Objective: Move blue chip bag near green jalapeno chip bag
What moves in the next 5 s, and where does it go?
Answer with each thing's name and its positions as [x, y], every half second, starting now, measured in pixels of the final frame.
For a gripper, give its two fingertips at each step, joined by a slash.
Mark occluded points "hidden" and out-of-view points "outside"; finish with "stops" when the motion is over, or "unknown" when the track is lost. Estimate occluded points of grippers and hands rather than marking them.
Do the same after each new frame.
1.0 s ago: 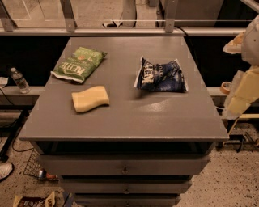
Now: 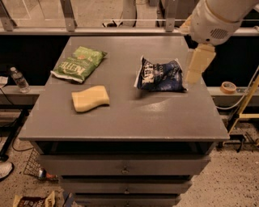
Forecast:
blue chip bag: [161, 77] [161, 77] [161, 77] [160, 68] [159, 60] [154, 53] [142, 49] [115, 47] [102, 49] [101, 50] [100, 54]
robot gripper: [189, 86]/[176, 32] [164, 85]/[154, 40] [153, 88]/[146, 56] [152, 76]/[147, 52] [151, 63]/[148, 49] [146, 54]/[144, 46] [135, 52]/[133, 43] [109, 50]/[106, 42] [96, 53]/[93, 44] [95, 54]/[92, 46] [95, 57]/[89, 46]

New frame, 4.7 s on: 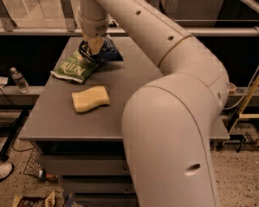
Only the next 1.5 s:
blue chip bag: [100, 51] [100, 55] [98, 57] [96, 57]
robot gripper: [95, 55]/[91, 46] [95, 58]/[88, 46] [100, 63]/[85, 39] [105, 66]/[83, 32]

